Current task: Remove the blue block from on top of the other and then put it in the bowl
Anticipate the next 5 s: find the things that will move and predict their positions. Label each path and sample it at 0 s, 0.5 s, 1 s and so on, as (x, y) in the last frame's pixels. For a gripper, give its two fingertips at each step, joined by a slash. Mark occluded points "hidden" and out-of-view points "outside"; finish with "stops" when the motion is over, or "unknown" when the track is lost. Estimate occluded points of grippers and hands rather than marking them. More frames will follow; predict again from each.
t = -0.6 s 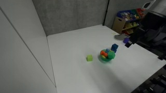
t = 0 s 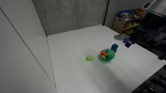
gripper: (132, 44)/(127, 47) (132, 44)/(127, 47) (132, 43)/(127, 45) (126, 36)/(119, 37) (119, 35)/(113, 35) (121, 38)/(115, 38) (121, 38)/(115, 40) (121, 38)/(115, 40) (122, 40)/(115, 42) (119, 45)/(114, 47) (116, 46)/(113, 47)

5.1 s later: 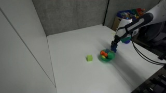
dark blue block: (114, 46) (110, 42) (108, 43) (105, 45) (107, 49) stops
gripper: (115, 45)/(113, 46) (112, 41)/(109, 42) (107, 42)/(104, 43) (106, 44)/(103, 45) (109, 48)/(107, 49) (111, 48)/(107, 51) (111, 47)/(107, 50) (111, 43)/(106, 46) (114, 39)/(108, 41) (125, 32)/(119, 35) (135, 29)/(127, 32)

